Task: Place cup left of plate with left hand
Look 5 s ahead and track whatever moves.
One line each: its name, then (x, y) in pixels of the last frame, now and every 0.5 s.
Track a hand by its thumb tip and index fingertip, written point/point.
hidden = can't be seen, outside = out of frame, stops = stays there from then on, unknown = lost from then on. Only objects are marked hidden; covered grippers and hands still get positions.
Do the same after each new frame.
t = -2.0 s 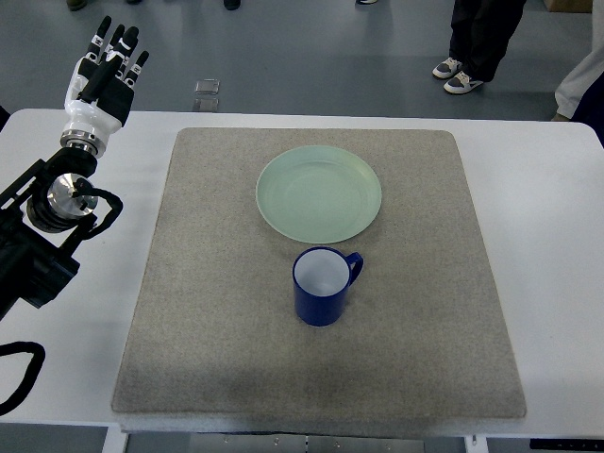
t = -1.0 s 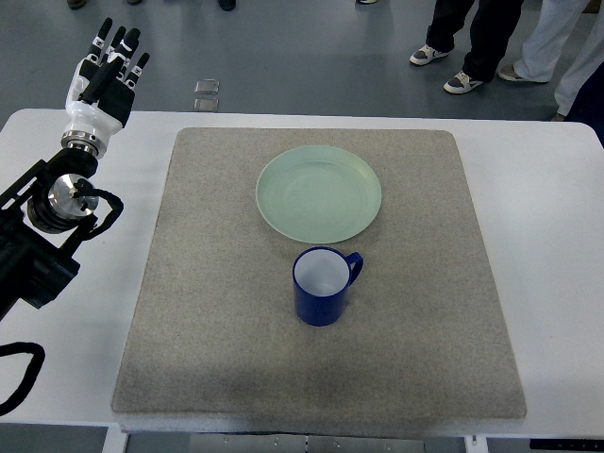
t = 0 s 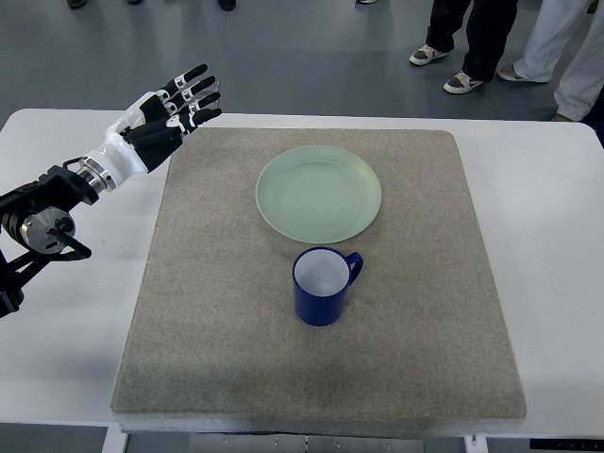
blue mug: (323, 286) (323, 286) (323, 286) (323, 286) (323, 286) (323, 286) (323, 286) (325, 284) (327, 283) (329, 281) (330, 271)
black and white robot hand: (220, 111)/(206, 67) (227, 186)/(250, 120) (240, 236)/(271, 167) (273, 272)/(311, 202) (287, 293)/(328, 225) (303, 303)/(344, 236) (319, 314)/(361, 247) (325, 314)/(363, 249) (328, 310)/(356, 249) (331, 306)/(349, 249) (333, 294)/(346, 239)

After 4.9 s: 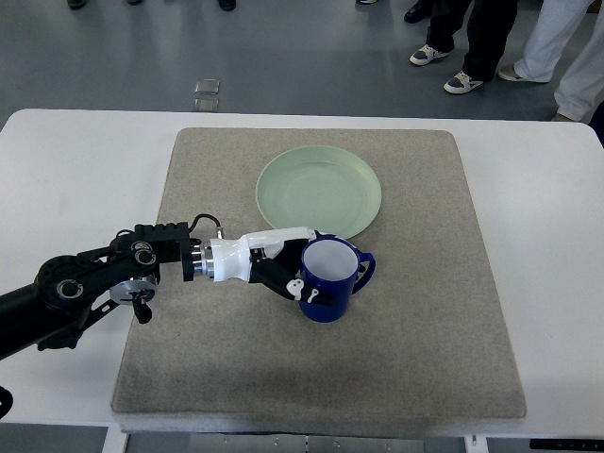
blue mug: (330, 278) (326, 236) (289, 170) (235, 138) (209, 137) (210, 148) (213, 153) (214, 156) (209, 154) (209, 160) (209, 160)
black and white robot hand: (333, 302)/(348, 247) (331, 258)/(338, 202) (304, 187)/(295, 134) (255, 148)/(229, 105) (232, 146)/(203, 102) (233, 156)/(206, 113) (234, 161)/(212, 113) (230, 160)/(209, 107) (207, 142)/(179, 92) (211, 101)/(184, 46) (181, 47)/(151, 7)

